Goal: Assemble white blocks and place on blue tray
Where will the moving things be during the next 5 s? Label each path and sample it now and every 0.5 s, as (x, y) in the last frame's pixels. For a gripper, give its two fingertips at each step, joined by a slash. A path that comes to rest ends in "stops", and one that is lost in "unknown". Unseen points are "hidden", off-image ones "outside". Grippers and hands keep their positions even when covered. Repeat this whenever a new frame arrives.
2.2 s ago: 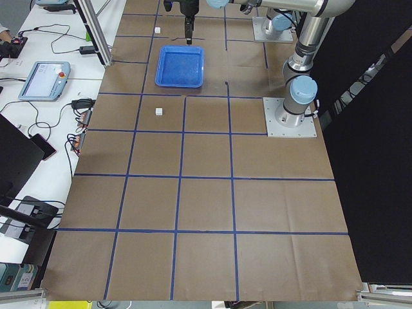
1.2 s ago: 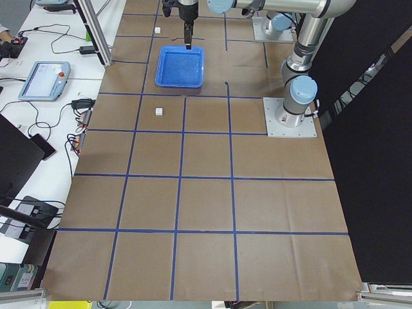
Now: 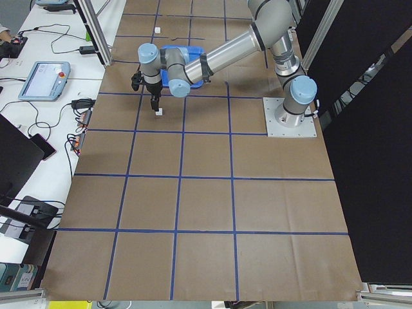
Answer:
white block: (159, 111) (159, 111) (161, 106) (168, 87) (176, 67) (179, 67) (183, 68) (184, 69) stops
white block: (158, 30) (158, 30) (158, 30) (158, 30) (158, 30) (158, 30) (158, 29) (158, 25) (158, 23) (167, 23) (175, 25)
right gripper: (156, 112)/(156, 105) (157, 115)/(158, 109) (160, 112)/(161, 105) (166, 91)/(169, 85) (173, 70)/(178, 66) (176, 67)/(182, 65) (178, 67)/(187, 67) (177, 67)/(190, 67) (177, 66)/(194, 66) (178, 55)/(196, 54) (179, 45)/(199, 44)
left gripper: outside outside (142, 12)/(158, 13) (147, 19)/(162, 20) (151, 26)/(166, 26) (153, 28)/(164, 28) (155, 28)/(161, 28) (154, 24)/(161, 24) (155, 21)/(162, 21) (164, 22)/(170, 22) (172, 24)/(178, 24)

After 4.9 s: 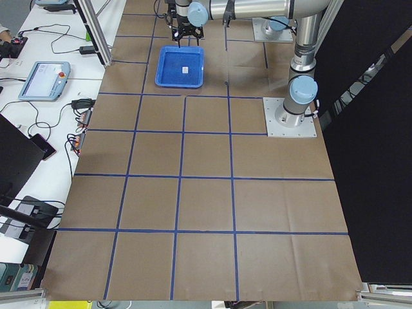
white block: (174, 23) (177, 42) (180, 61) (181, 63) (183, 65) (183, 65) stops
right gripper: (179, 45)/(198, 44) (183, 46)/(201, 43) (188, 46)/(205, 41) (193, 48)/(202, 42) (198, 51)/(199, 44) stops
left gripper: (171, 22)/(178, 22) (174, 40)/(181, 40) (177, 59)/(184, 59) (178, 61)/(185, 61) (179, 63)/(187, 63) (180, 63)/(187, 63) stops

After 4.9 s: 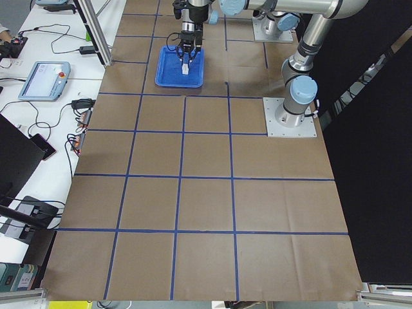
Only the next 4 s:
left gripper: (182, 66)/(189, 66) (181, 66)/(190, 66) (181, 66)/(190, 66) (180, 59)/(192, 59) (180, 52)/(194, 52) (180, 46)/(195, 46) outside outside outside

